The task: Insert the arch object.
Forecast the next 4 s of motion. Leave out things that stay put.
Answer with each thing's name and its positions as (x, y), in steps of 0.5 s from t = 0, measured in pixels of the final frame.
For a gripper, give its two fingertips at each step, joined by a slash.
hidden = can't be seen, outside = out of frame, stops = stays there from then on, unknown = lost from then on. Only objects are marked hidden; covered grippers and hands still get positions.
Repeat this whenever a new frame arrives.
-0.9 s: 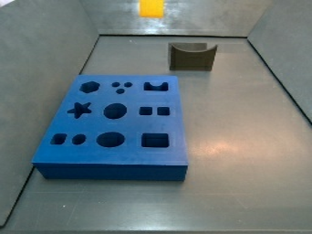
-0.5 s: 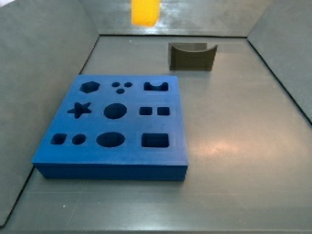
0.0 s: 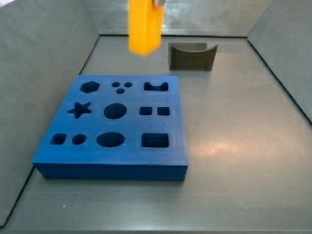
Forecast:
yellow arch block: (145, 22) (152, 28) (154, 44) (153, 56) (153, 65) (153, 65) (156, 66) (155, 73) (154, 79)
robot gripper: (158, 6)/(139, 0) (162, 21)/(145, 13) (160, 43)/(149, 33) (157, 56)/(150, 45) (154, 67)/(151, 54) (152, 67)/(153, 55) (156, 68)/(156, 56) (154, 76)/(155, 63) (153, 83)/(154, 71)

